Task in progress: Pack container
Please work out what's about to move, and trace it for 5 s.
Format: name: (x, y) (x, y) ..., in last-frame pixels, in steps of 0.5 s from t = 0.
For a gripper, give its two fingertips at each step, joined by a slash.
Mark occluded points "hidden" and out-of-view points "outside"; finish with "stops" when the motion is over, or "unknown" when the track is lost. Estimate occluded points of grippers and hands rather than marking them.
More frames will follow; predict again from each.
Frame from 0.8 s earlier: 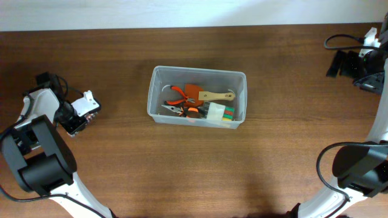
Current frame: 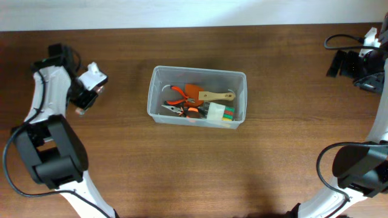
silver socket set on orange rail: (90, 100) hidden hidden (203, 92) stops
robot's left gripper: (89, 100)/(91, 102) (160, 67)/(162, 70) (206, 90)/(205, 93) (199, 70)/(198, 97) (154, 46)/(182, 65) (48, 60)/(89, 56) (34, 65)/(75, 58) stops
robot's right gripper: (327, 74)/(359, 86) (327, 74)/(359, 86) (327, 74)/(359, 86) (327, 74)/(359, 86) (327, 74)/(359, 86) (325, 73)/(357, 85) (316, 65)/(355, 71) (311, 79)/(357, 79) (289, 138)/(325, 139) (274, 152)/(306, 152) (272, 154)/(303, 155)

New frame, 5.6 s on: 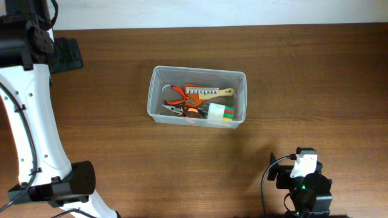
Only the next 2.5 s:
robot's left gripper: (35, 65)/(76, 58) (22, 70)/(71, 58) (59, 135)/(97, 123) (78, 149)/(111, 139) (83, 150)/(115, 141) (82, 150)/(115, 141)

